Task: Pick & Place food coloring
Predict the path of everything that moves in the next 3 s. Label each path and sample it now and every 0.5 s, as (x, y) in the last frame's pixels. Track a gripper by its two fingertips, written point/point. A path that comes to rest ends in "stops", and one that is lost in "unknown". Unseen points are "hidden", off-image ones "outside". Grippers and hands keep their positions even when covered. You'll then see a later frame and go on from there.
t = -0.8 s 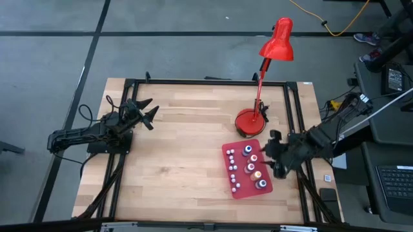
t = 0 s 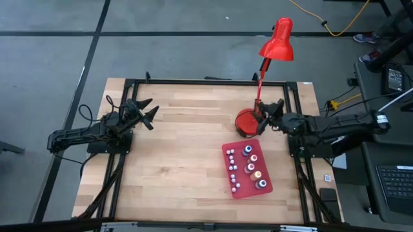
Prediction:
robot's right gripper: (250, 111)/(256, 105) (257, 107)/(263, 101) (262, 105)/(268, 100) (265, 105)/(271, 100) (268, 104)/(275, 99) stops

